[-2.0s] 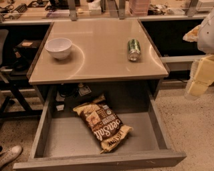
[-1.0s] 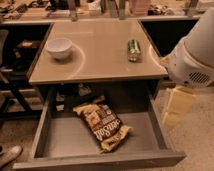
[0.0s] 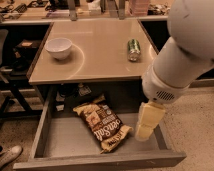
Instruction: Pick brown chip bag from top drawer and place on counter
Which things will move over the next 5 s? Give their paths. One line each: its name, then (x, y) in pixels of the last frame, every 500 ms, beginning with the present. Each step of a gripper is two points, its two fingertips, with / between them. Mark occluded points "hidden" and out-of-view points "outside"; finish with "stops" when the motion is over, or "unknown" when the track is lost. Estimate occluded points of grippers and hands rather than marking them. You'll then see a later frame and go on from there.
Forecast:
robot gripper: (141, 139)/(142, 78) (129, 142)/(134, 84) (116, 145)/(125, 91) (105, 148)/(118, 98) (101, 147)/(115, 100) (96, 149)/(112, 104) (87, 153)/(107, 111) (88, 149)/(110, 110) (89, 145)/(113, 109) (89, 140)/(114, 107) (88, 139)/(115, 109)

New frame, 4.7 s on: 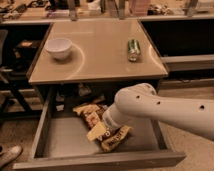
brown chip bag: (102, 123) (102, 123) (102, 123) (102, 124) (101, 124) (100, 124) (100, 125) (99, 125) (98, 125) (97, 119) (97, 114)
robot gripper: (89, 140)/(115, 108) (88, 139)/(115, 109) (88, 138)/(115, 111) (89, 138)/(114, 112) (92, 136)/(111, 116) (95, 135)/(107, 121) (95, 135)/(106, 122) (96, 134)/(106, 121) (98, 132)/(108, 120) (98, 127)/(108, 115) (98, 122)/(107, 110)

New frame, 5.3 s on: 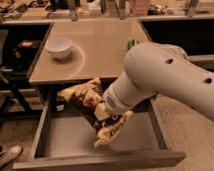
brown chip bag: (96, 110) (96, 97) (95, 85) (94, 74) (90, 65) (87, 56) (87, 49) (88, 48) (89, 47) (90, 48) (92, 48)
robot gripper: (98, 119)/(107, 107) (97, 105)/(107, 94) (96, 92)/(106, 80) (95, 80)/(105, 69) (91, 71)/(102, 60) (88, 62)/(99, 51) (88, 55)/(99, 46) (89, 53)/(99, 44) (90, 53)/(100, 44) (91, 53)/(101, 44) (92, 53)/(102, 45)

